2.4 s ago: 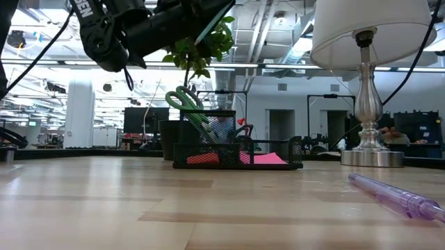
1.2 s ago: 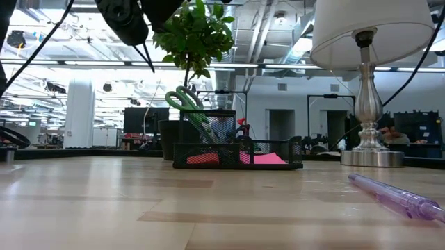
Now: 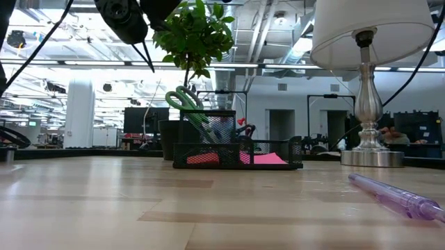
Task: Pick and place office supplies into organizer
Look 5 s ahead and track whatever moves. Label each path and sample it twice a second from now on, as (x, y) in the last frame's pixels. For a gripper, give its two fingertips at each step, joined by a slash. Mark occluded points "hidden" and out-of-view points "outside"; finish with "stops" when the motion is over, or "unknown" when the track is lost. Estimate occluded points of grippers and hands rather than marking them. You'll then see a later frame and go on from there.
light blue pen: hidden hidden hidden hidden (225, 84) (218, 99) (211, 114) (207, 124) stops
robot's right gripper: outside outside outside (233, 32)/(234, 32) (227, 52)/(229, 53) (221, 53)/(228, 57) outside/(232, 10) outside outside (333, 17)/(311, 36) (334, 52)/(315, 59)

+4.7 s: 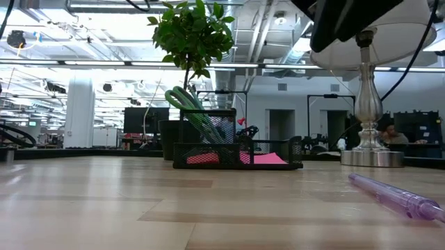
purple pen: (398, 197) (398, 197) (398, 197) (402, 197) (409, 197) (416, 197) (416, 197) (412, 198) (394, 201) (364, 199) (254, 56)
robot's left gripper: outside outside outside outside outside outside (185, 7)/outside (184, 12)/(186, 3) (183, 13)/(185, 4) (186, 16)/(189, 7) (201, 25)/(203, 15)
robot's right gripper: (336, 40)/(314, 49) (324, 53)/(310, 65) (377, 114)/(349, 114) (377, 176)/(350, 169) (383, 183)/(354, 178) (377, 114)/(350, 114) (390, 143)/(363, 140) (398, 211)/(367, 204) (396, 234)/(373, 228) (378, 218)/(369, 217) (287, 83)/(282, 85)

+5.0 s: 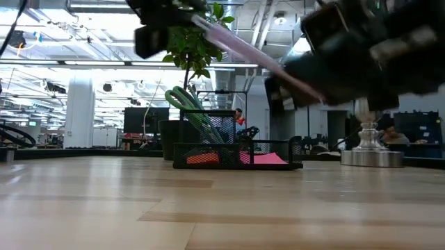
purple pen: (254, 56) (249, 53) (237, 68) (230, 92) (229, 94) (227, 101) (220, 125) stops
robot's left gripper: (201, 25)/(203, 15) outside outside outside outside outside outside outside outside outside (82, 5)/(78, 0)
robot's right gripper: (287, 83)/(282, 85) (266, 57)/(266, 58) (252, 53)/(252, 54) (236, 70)/(237, 70) (239, 76)/(239, 77) (229, 88)/(230, 88) (210, 76)/(215, 78) outside outside outside outside

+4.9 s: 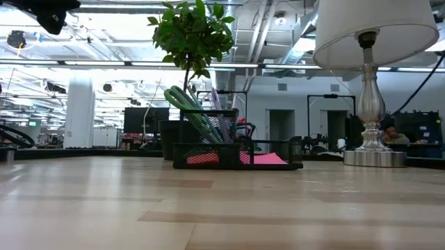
robot's right gripper: outside outside outside (378, 29)/(367, 38) (362, 52)/(353, 60) (358, 55)/(350, 62) stops

